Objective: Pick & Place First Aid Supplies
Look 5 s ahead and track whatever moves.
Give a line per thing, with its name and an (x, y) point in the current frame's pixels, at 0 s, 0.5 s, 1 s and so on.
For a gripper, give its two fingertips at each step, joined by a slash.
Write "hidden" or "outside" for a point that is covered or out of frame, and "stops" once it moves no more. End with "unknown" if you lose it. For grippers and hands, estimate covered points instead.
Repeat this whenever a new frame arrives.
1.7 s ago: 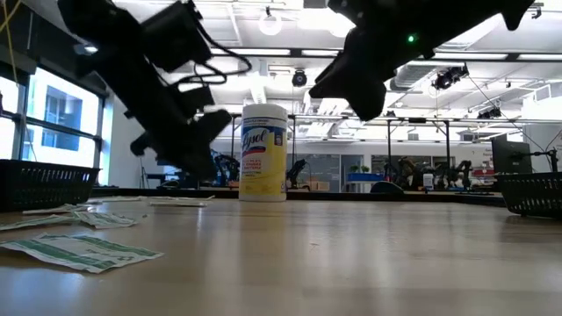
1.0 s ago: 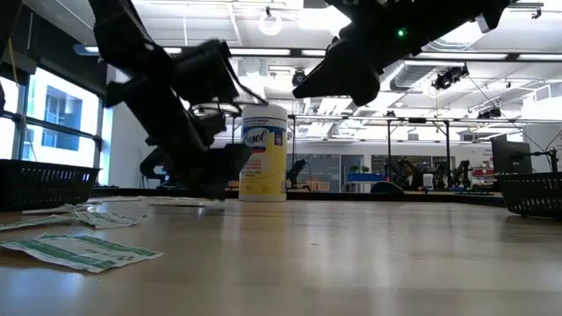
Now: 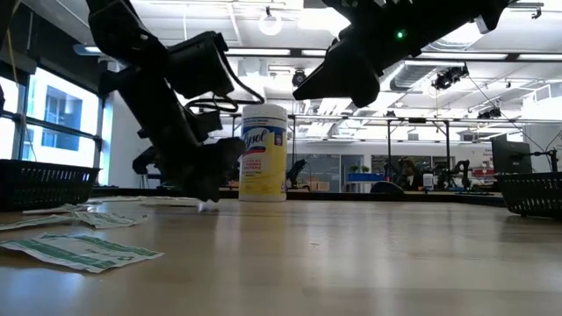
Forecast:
white and green gauze packet: (171, 202) (171, 202) (174, 202) (157, 177) (87, 139) (31, 139) hidden hidden hidden hidden hidden
robot's left gripper: (211, 180)/(220, 181) (198, 180)/(207, 182) (195, 194)/(200, 195) (205, 164)/(205, 164) (86, 97)/(86, 97) (32, 136)/(32, 136) (21, 131)/(13, 129) (146, 62)/(142, 55) (181, 139)/(185, 138) (154, 160)/(152, 157) (136, 188)/(128, 190)
robot's right gripper: (296, 95)/(300, 89) (288, 102)/(292, 98) (287, 101)/(291, 98) (290, 105)/(293, 101) (289, 104)/(293, 101) stops

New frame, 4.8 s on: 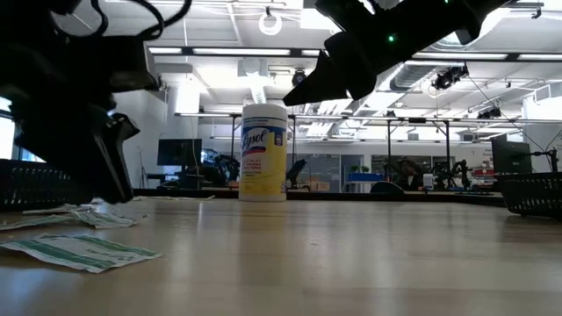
white and green gauze packet: (104, 219) (104, 219) (103, 219) (116, 214) (116, 173) (99, 126) (74, 147) (65, 157) hidden hidden hidden
robot's left gripper: (140, 170)/(133, 170) (136, 185)/(128, 186) (156, 176)/(148, 176) (156, 196)/(150, 197) (159, 163)/(159, 163) (124, 97)/(125, 97) (96, 134)/(96, 134) (83, 145)/(83, 145) (85, 144)/(90, 145) (132, 107)/(131, 104) (94, 163)/(82, 164)
robot's right gripper: (286, 101)/(289, 99) (286, 101)/(289, 99) (285, 101)/(289, 98) (281, 107)/(285, 107) (280, 114)/(284, 113) (279, 113)/(283, 112) (279, 113)/(283, 112) (279, 113)/(282, 112) (279, 113)/(282, 112) (279, 113)/(282, 112) (277, 108)/(280, 108)

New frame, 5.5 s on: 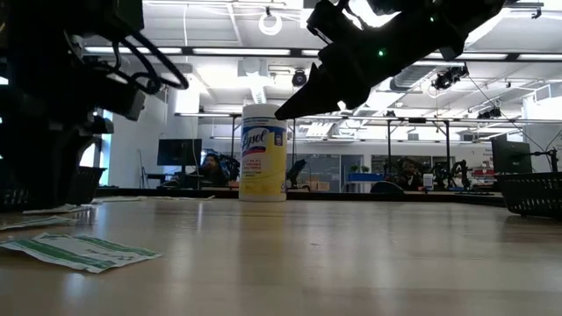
white and green gauze packet: (58, 209) (60, 209) (69, 196) (69, 141) hidden hidden hidden hidden hidden hidden hidden
robot's left gripper: (73, 178)/(60, 181) (66, 191)/(55, 195) (72, 187)/(72, 187) (76, 105)/(76, 105) (18, 136)/(18, 136) (39, 144)/(31, 146) (52, 67)/(33, 62) outside outside outside outside

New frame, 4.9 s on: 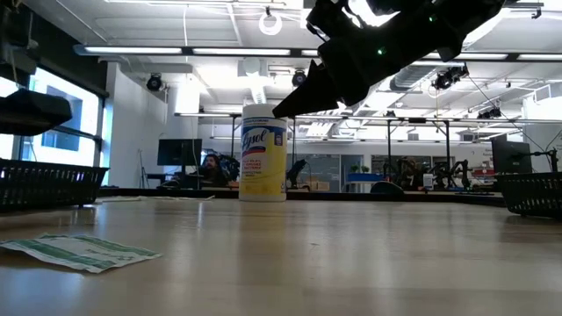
white and green gauze packet: hidden (24, 189) (21, 104) hidden hidden hidden hidden hidden hidden hidden hidden
white and green gauze packet: (81, 252) (81, 252) (81, 252) (81, 252) (81, 252) (81, 252) (81, 252) (75, 251) (57, 247) (80, 236) (103, 225)
robot's left gripper: outside outside outside (2, 141)/(2, 141) (7, 134)/outside (33, 73)/(12, 74) (53, 127)/(16, 129) (88, 156)/(42, 158) (63, 214)/(21, 221) (126, 164)/(110, 171) (104, 178)/(87, 184)

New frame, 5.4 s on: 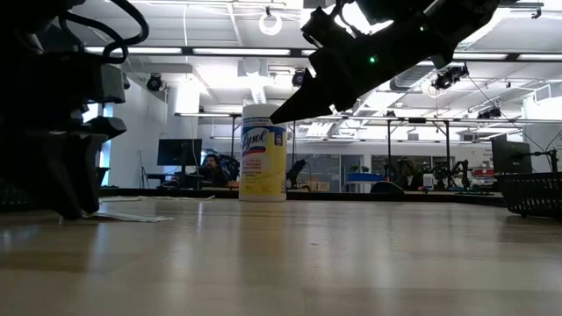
white and green gauze packet: (121, 216) (100, 205) (77, 191) (51, 175) (25, 159) hidden hidden hidden hidden hidden hidden
robot's left gripper: (106, 194)/(93, 200) (109, 193)/(108, 193) (120, 155)/(120, 155) (79, 102)/(79, 102) (17, 110)/(17, 110) (4, 132)/(3, 136) (8, 75)/outside outside outside outside outside

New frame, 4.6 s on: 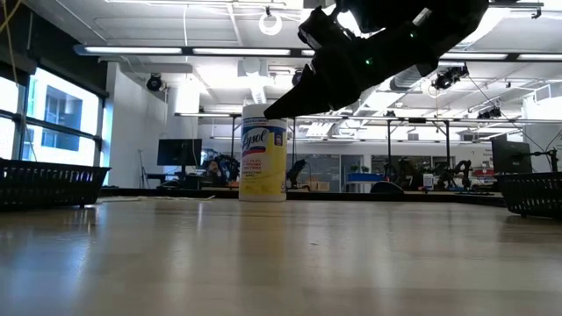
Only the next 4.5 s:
robot's left gripper: outside outside outside outside (70, 66)/(70, 66) (59, 103)/(59, 103) (45, 135)/(47, 139) (126, 126)/(131, 131) (156, 148)/(169, 151) (141, 183)/(155, 187)

